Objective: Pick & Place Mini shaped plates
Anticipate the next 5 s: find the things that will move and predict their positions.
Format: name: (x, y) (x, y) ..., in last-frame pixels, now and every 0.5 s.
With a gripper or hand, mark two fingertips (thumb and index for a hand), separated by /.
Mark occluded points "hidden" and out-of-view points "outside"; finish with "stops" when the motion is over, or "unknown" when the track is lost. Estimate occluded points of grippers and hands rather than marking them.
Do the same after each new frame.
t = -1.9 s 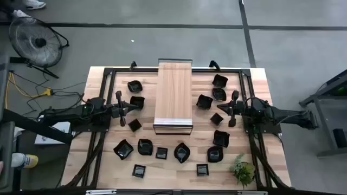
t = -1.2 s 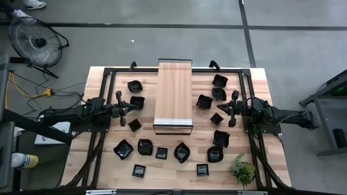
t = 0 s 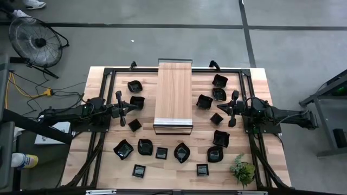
human hand: outside outside outside outside outside outside outside (230, 194)/(248, 193) (227, 194)/(244, 191) (221, 192)/(234, 184) (214, 188)/(224, 177)
robot's right gripper: (216, 106)/(217, 106) (216, 106)/(217, 106) (216, 106)/(217, 106) (216, 107)/(216, 106) (213, 102)/(213, 101) (205, 87)/(205, 87) (201, 82)/(201, 82) (218, 78)/(218, 78) (222, 85)/(223, 85) (213, 86)/(216, 84) (213, 85)/(217, 81)

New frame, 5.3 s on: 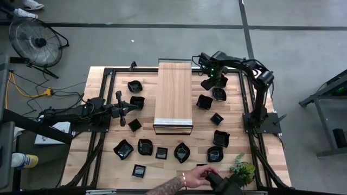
black wavy mini bowl: (220, 81) (220, 81) (220, 81) (220, 81) (221, 82) (222, 83) (222, 81) (218, 74) (213, 64) (196, 67) (184, 71)
human hand: (210, 184)/(219, 173) (210, 183)/(218, 171) (210, 182)/(218, 170) (210, 182)/(218, 170) (210, 182)/(218, 170) (211, 182)/(219, 170) (212, 183)/(219, 170) (208, 185)/(217, 172) (198, 193)/(211, 181) outside outside
robot's right gripper: (212, 87)/(217, 83) (213, 87)/(217, 84) (214, 87)/(217, 84) (214, 87)/(216, 85) (215, 86)/(215, 86) (216, 85)/(216, 85) (216, 84)/(217, 84) (216, 77)/(216, 77) (209, 69)/(209, 69) (199, 76)/(199, 76) (187, 79)/(187, 79)

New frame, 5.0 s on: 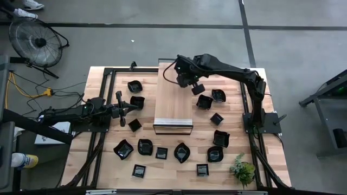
black wavy mini bowl: (184, 71) (177, 70) stops
human hand: outside (207, 192)/(213, 187) (198, 193)/(209, 183) (194, 192)/(211, 183) (191, 192)/(213, 185) outside outside outside outside outside outside
robot's right gripper: (187, 79)/(187, 79) (182, 77)/(182, 77) (180, 77)/(180, 77) (181, 76)/(181, 76) (181, 77)/(181, 76) (182, 73)/(181, 71) (189, 80)/(188, 77) (197, 91)/(199, 89) (207, 103)/(209, 102) (213, 105)/(215, 105) (209, 106)/(212, 106)

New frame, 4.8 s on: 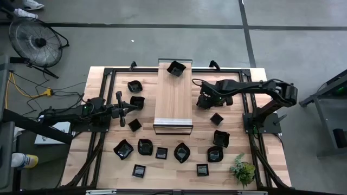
black wavy mini bowl: (204, 102) (204, 102) (204, 102) (204, 102) (204, 102) (205, 102) (205, 102) (205, 103) (201, 94) (195, 83) (189, 73)
robot's right gripper: (210, 106)/(213, 106) (208, 106)/(213, 106) (208, 106)/(214, 106) (208, 106)/(213, 106) (208, 106)/(212, 106) (207, 107)/(212, 107) (209, 107)/(210, 107) (211, 107)/(211, 107) (211, 100)/(211, 100) (204, 89)/(204, 89) (193, 72)/(193, 72)

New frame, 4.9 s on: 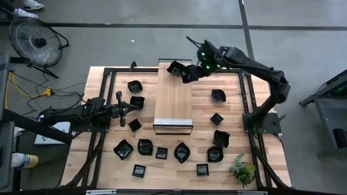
black wavy mini bowl: (190, 74) (184, 68) (179, 63) (177, 65) (177, 68) (177, 70) stops
human hand: outside outside (198, 193)/(208, 180) (195, 191)/(204, 178) (194, 190)/(203, 178) (193, 190)/(202, 178) (192, 192)/(203, 182) (190, 194)/(204, 190) outside outside outside
robot's right gripper: (195, 75)/(195, 75) (187, 65)/(187, 65) (185, 62)/(185, 62) (183, 64)/(183, 64) (182, 65)/(182, 65) (182, 65)/(182, 64) (184, 62)/(185, 60) (195, 71)/(196, 69) (208, 77)/(209, 75) (217, 94)/(219, 93) (218, 103)/(221, 100)

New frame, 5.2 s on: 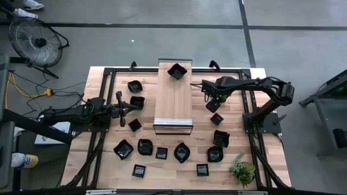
black leaf-shaped mini plate: (219, 95) (219, 95) (219, 95) (219, 95) (219, 95) (219, 95) (219, 94) (217, 92) (213, 90) (194, 91) (181, 91)
robot's right gripper: (217, 104)/(221, 100) (218, 102)/(220, 96) (214, 104)/(217, 98) (214, 103)/(217, 98) (215, 101)/(217, 98) (216, 101)/(216, 100) (216, 100)/(216, 100) (219, 95)/(219, 95) (210, 94)/(210, 94) (196, 98)/(196, 97) (181, 96)/(181, 96)

